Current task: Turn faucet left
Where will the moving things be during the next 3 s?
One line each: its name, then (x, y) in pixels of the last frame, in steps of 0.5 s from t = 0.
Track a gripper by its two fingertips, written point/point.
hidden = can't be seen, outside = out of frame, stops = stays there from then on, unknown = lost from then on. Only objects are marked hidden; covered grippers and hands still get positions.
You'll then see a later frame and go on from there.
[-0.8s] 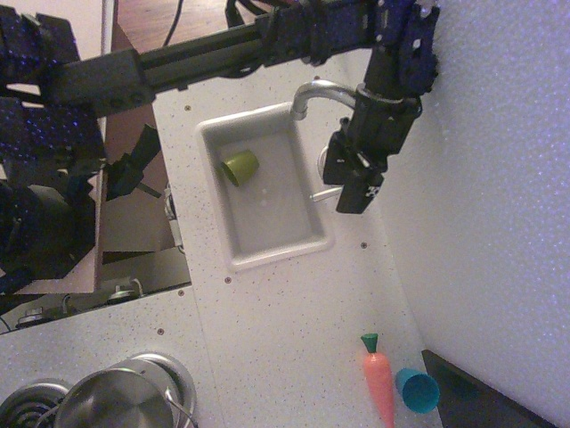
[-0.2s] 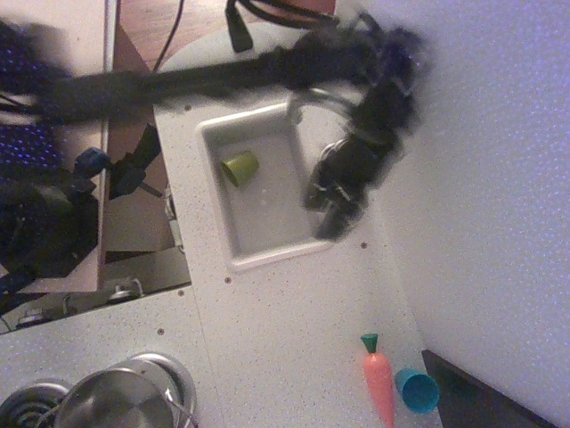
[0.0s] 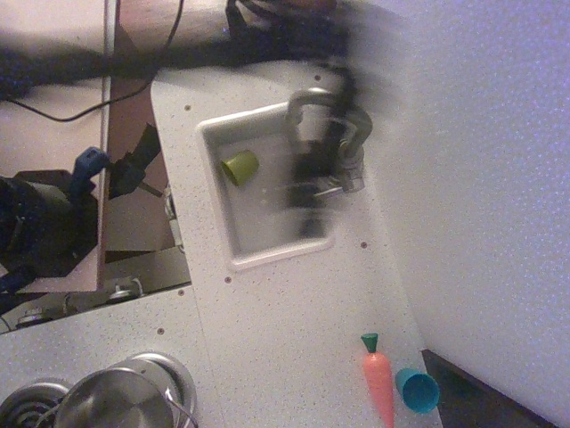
silver curved faucet: (330, 124) (330, 124) (330, 124) (335, 119) (343, 113) (355, 104) (355, 104)
black robot gripper: (297, 206)/(313, 235) (264, 234)/(283, 260) (258, 240)/(277, 265) (277, 210)/(302, 234) (284, 200)/(313, 222) (271, 219)/(301, 240) (260, 237)/(288, 260)

